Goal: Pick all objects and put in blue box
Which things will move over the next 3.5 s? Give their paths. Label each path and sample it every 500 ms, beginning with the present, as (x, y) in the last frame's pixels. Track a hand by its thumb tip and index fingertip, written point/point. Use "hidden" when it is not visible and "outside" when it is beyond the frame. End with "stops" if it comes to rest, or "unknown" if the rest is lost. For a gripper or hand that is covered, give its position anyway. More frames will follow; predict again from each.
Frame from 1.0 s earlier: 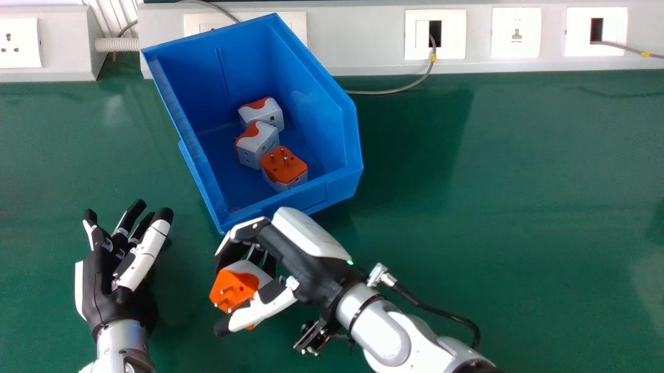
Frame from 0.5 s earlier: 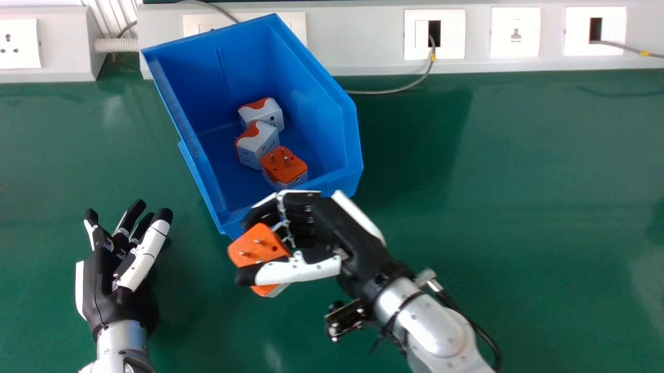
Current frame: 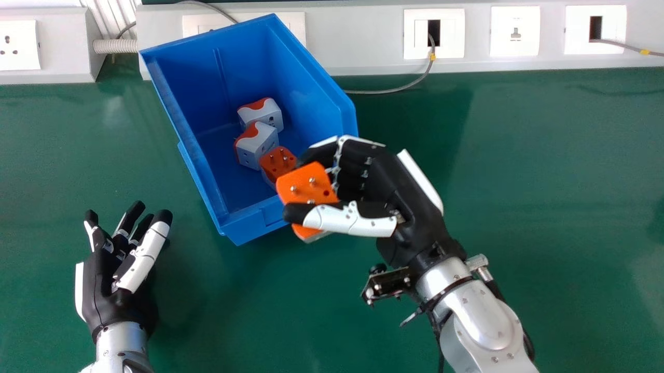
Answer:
orange and white plug adapter: (310, 201) (307, 117) (269, 100) (264, 111) (288, 139) (299, 151) stops
orange and white plug adapter: (284, 170) (284, 170) (284, 170) (284, 170) (263, 170) (253, 170) stops
right robot hand: (287, 212)/(301, 162) (270, 150)/(287, 80) (241, 144)/(237, 76) (254, 153)/(235, 94) (240, 146)/(244, 32) (221, 143)/(245, 0) (251, 160)/(309, 0) (393, 223)/(459, 86)

